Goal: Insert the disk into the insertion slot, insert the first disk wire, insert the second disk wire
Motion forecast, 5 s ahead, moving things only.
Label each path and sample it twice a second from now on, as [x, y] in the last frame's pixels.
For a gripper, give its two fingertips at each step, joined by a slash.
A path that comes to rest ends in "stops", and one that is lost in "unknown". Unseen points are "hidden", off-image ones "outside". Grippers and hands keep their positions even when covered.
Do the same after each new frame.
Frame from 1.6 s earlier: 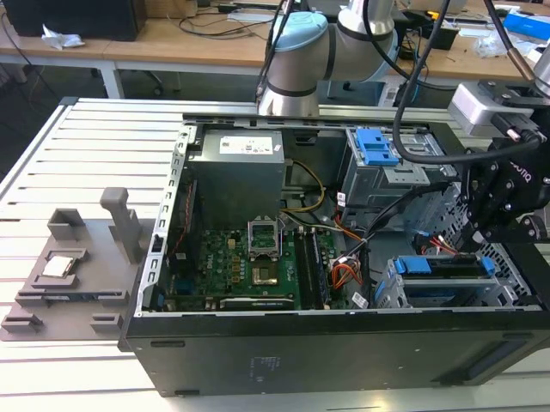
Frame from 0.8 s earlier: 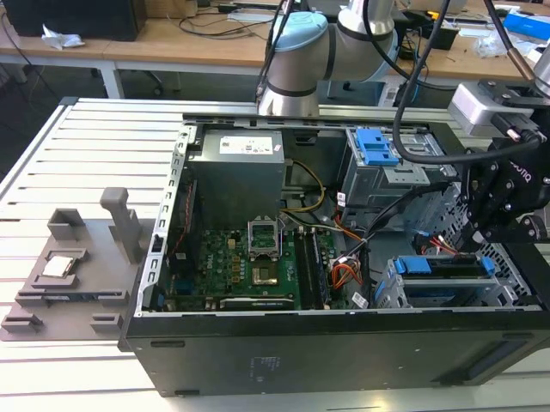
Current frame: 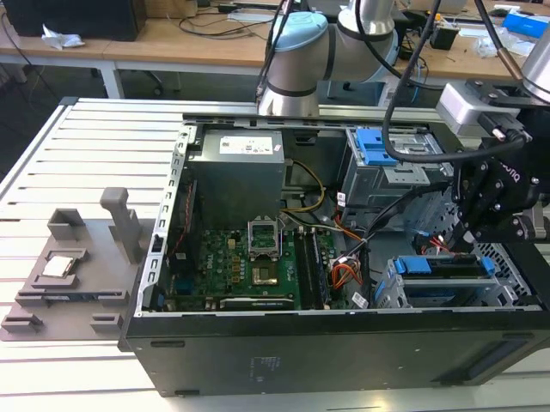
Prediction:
gripper: [459, 242]/[459, 243] [453, 242]/[453, 243] [450, 242]/[450, 243] [442, 231]/[442, 232] [434, 222]/[434, 222] [425, 217]/[425, 218] [417, 219]/[418, 219] [417, 218]/[418, 219] [415, 213]/[420, 225] [415, 218]/[421, 230] [414, 223]/[420, 235]

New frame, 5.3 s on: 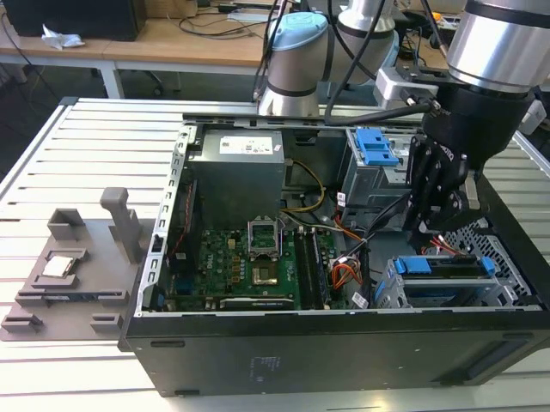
gripper: [415, 227]/[420, 239] [415, 231]/[421, 243] [418, 235]/[419, 239] [418, 237]/[419, 237] [416, 233]/[421, 242] [415, 236]/[419, 244] stops

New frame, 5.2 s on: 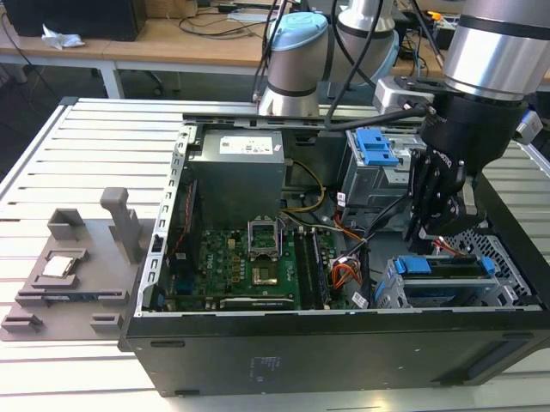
gripper: [417, 238]/[421, 246] [418, 239]/[421, 246] [420, 242]/[420, 242] [417, 236]/[423, 247] [416, 240]/[421, 251] [420, 244]/[426, 255] [420, 245]/[426, 255] [423, 249]/[423, 250] [422, 248]/[424, 252] [425, 240]/[429, 248] [428, 239]/[432, 246]

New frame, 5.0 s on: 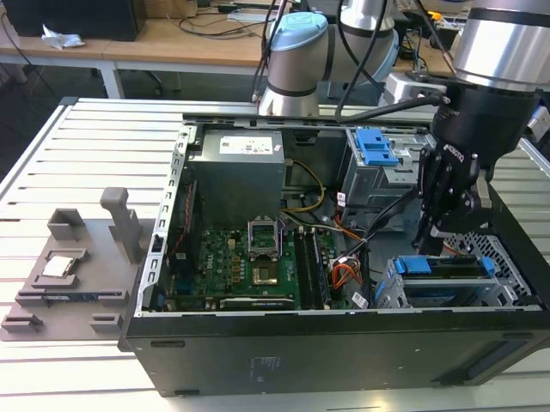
gripper: [428, 239]/[432, 246] [426, 242]/[430, 249] [428, 246]/[428, 246] [428, 245]/[428, 246] [427, 241]/[431, 249] [427, 242]/[431, 249] [426, 243]/[431, 250] [428, 246]/[433, 254] stops

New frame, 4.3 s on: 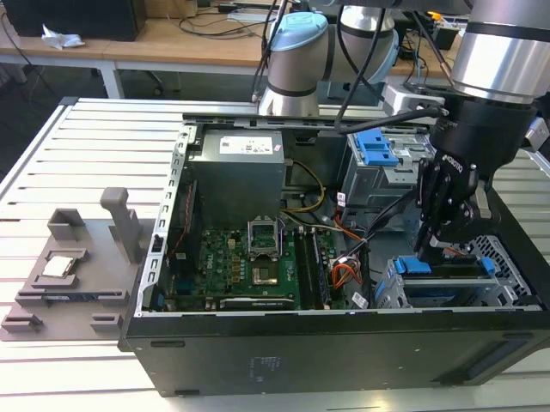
gripper: [428, 248]/[432, 256] [428, 248]/[432, 255] [429, 251]/[431, 253] [429, 251]/[431, 253] [427, 247]/[433, 257] [429, 241]/[437, 254] [437, 243]/[445, 255] [437, 244]/[445, 256] [438, 246]/[447, 258] [440, 250]/[449, 262] [440, 251]/[449, 263]

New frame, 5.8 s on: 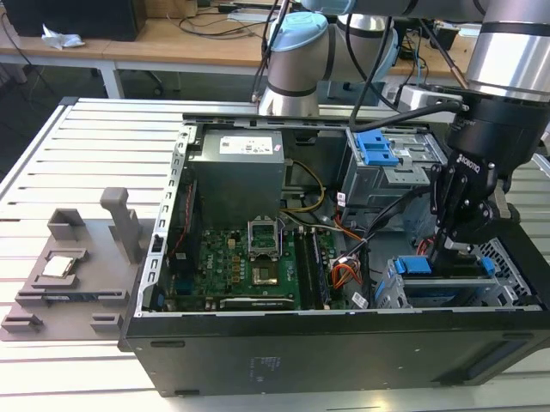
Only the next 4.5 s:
gripper: [444, 256]/[446, 258] [446, 253]/[448, 256] [448, 250]/[450, 252] [448, 250]/[450, 252] [445, 247]/[447, 249] [447, 251]/[449, 254] [450, 258]/[452, 261] [451, 259]/[453, 262] [451, 257]/[453, 260] [442, 244]/[443, 247]

